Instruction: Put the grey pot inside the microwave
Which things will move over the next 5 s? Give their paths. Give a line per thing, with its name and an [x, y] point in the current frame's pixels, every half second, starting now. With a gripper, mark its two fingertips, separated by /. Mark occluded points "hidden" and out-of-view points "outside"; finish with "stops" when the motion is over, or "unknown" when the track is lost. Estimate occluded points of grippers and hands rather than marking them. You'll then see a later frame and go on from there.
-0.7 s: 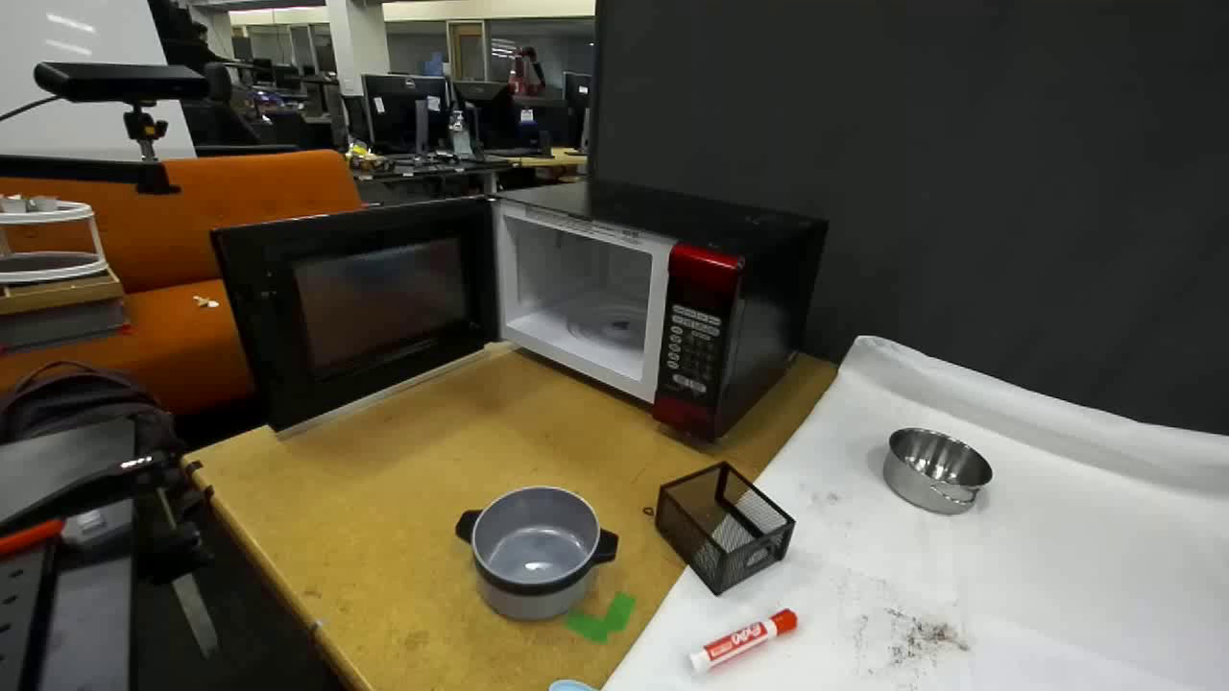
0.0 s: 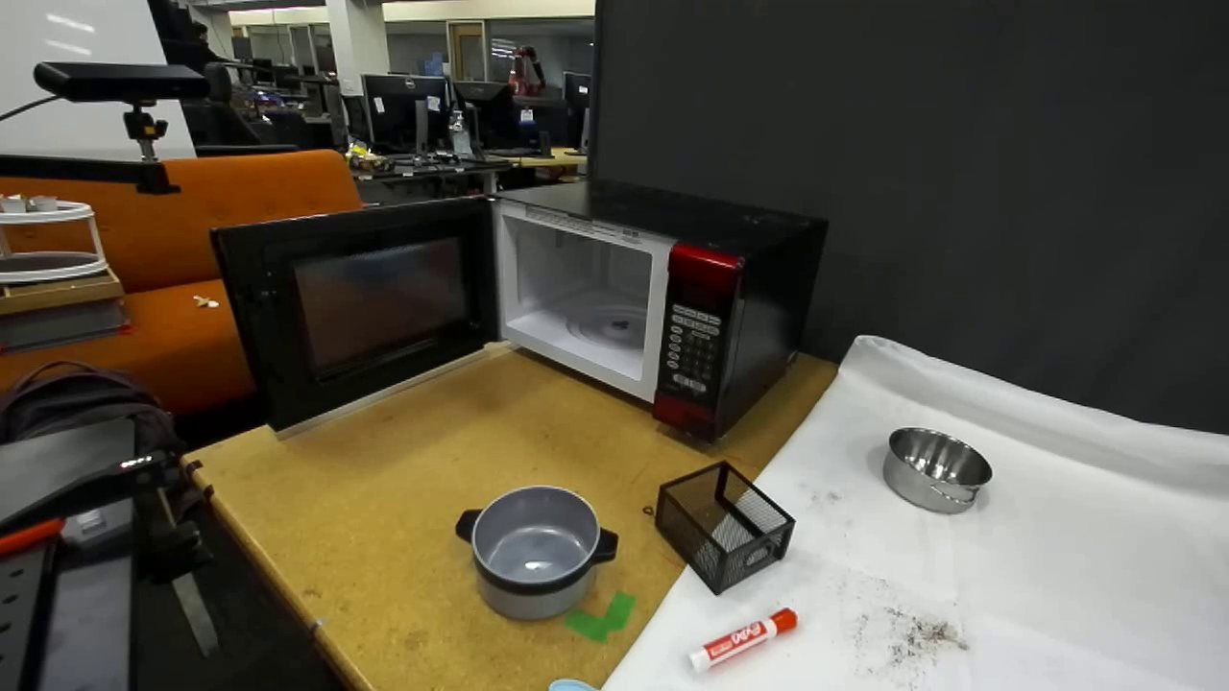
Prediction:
grey pot with black handles: [536, 553] [536, 553] [536, 553] [536, 553] [536, 553] [536, 553] [536, 553] [536, 553] [536, 553] [536, 551] [543, 527]
gripper: outside [550, 63]/[536, 2] [550, 230]/[578, 166] [543, 310]/[596, 248] [497, 388]/[567, 326] [439, 467]/[514, 409] [429, 509]/[510, 455] [424, 561]/[508, 503] [463, 536]/[536, 482] [452, 582]/[528, 528] [475, 577]/[512, 552]

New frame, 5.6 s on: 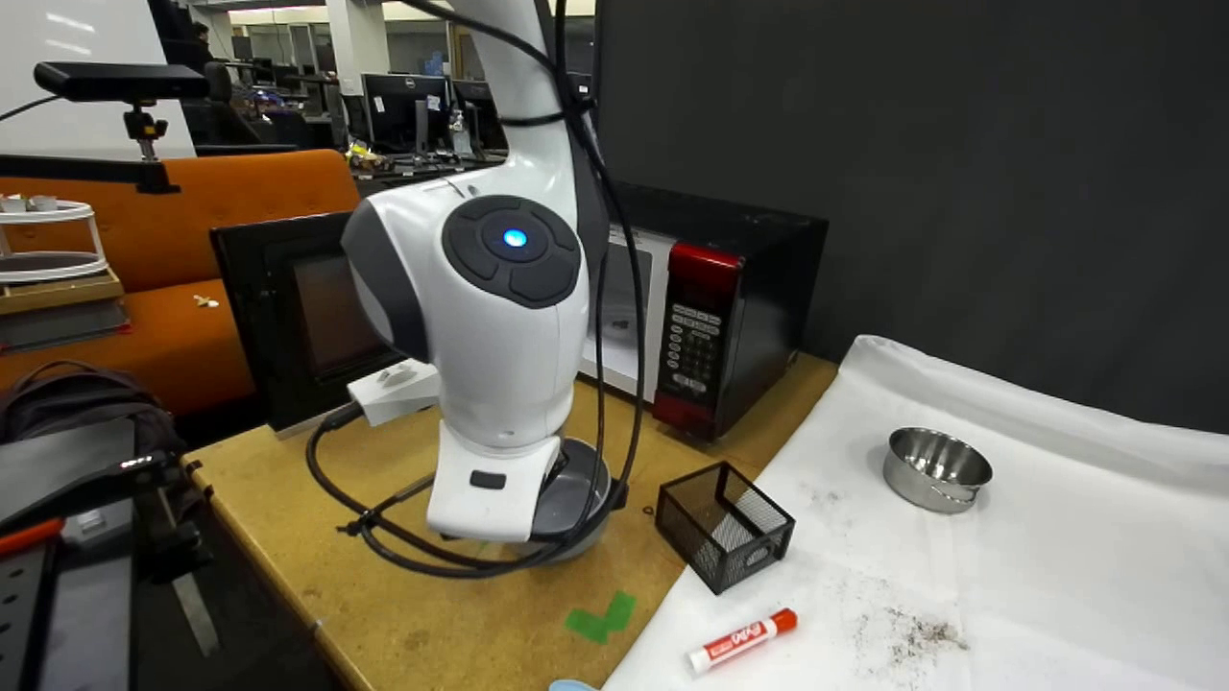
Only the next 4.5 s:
grey pot with black handles: [551, 499] [534, 389] [542, 344] [549, 307] [555, 301] [564, 303] [584, 294] [587, 307] [590, 319] [590, 319]
gripper: [498, 528]/[502, 526] [488, 413]/[492, 411] [497, 357]/[499, 355] [527, 326]/[529, 324] [538, 316]/[539, 314] [542, 319]/[544, 317] [563, 313]/[565, 311] [565, 329]/[579, 310] [558, 328]/[584, 293] [565, 331]/[597, 296]

